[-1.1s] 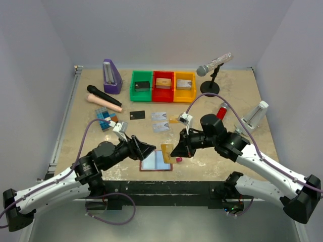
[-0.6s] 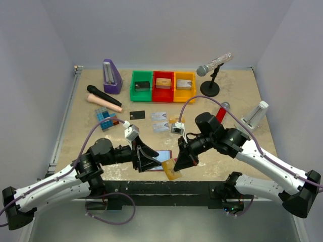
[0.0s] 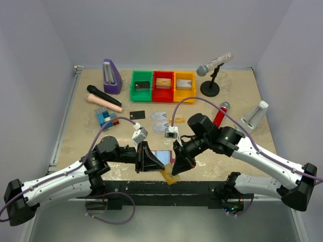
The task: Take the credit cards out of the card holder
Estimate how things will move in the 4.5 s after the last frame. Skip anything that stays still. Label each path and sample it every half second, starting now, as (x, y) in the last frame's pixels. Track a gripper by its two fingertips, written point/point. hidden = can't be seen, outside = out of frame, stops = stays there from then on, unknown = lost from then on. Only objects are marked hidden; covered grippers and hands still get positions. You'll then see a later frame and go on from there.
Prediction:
gold credit card: (170, 174) (161, 154) (152, 140) (150, 135) (155, 136) (173, 136) (181, 134) (177, 135) (177, 133) (178, 131)
robot's left gripper: (165, 168)/(165, 168) (152, 152)/(152, 152) (141, 136)/(141, 136) (141, 136)/(141, 136) (142, 136)/(142, 136) (131, 141)/(137, 138) (126, 151)/(137, 147) stops
robot's right gripper: (172, 173)/(172, 173) (169, 156)/(172, 150) (164, 145)/(167, 142) (161, 142)/(163, 139) (159, 139)/(159, 139) (186, 124)/(186, 124) (184, 132)/(184, 132) (181, 133)/(181, 133) (182, 129)/(183, 130) (186, 127)/(190, 129)

